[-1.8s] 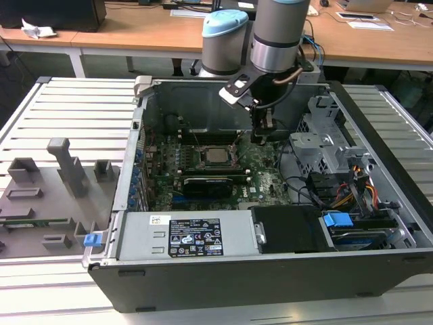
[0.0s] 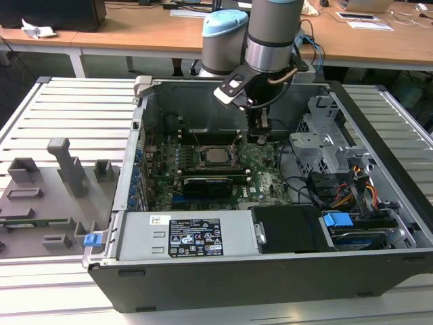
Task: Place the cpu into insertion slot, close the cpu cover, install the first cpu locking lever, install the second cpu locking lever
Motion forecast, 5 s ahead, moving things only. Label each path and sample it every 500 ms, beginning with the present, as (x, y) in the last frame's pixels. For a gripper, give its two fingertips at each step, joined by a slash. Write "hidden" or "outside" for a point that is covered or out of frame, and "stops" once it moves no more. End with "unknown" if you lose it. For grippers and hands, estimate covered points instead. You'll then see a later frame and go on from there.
metal CPU socket cover: (238, 145) (237, 144) (237, 144) (237, 144) (236, 144) (235, 144) (234, 144) (233, 144) (232, 144) (229, 146) (224, 150)
gripper: (252, 143)/(252, 142) (251, 143)/(251, 142) (250, 143)/(250, 142) (250, 143)/(250, 142) (249, 143)/(249, 142) (249, 143)/(249, 142) (248, 143)/(248, 142) (247, 143)/(247, 142) (243, 143)/(243, 143) (238, 145)/(238, 145) (230, 147)/(230, 147)

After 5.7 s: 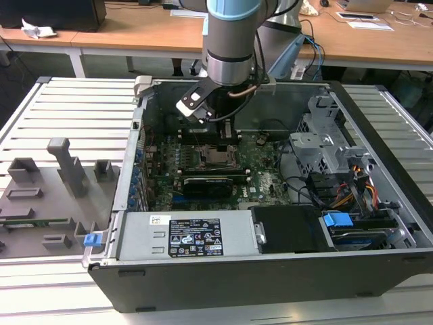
gripper: (222, 151)/(222, 151) (217, 152)/(217, 152) (213, 153)/(213, 153) (211, 156)/(211, 156) (211, 157)/(211, 157) (211, 158)/(211, 158) (211, 156)/(211, 156) (212, 154)/(212, 154) (214, 154)/(214, 154) stops

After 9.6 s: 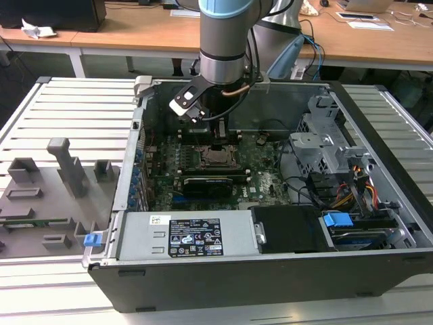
gripper: (217, 150)/(217, 150) (217, 150)/(217, 150) (217, 149)/(217, 149) (217, 148)/(217, 147) (217, 146)/(217, 146) (218, 143)/(218, 143) (218, 138)/(218, 137) stops

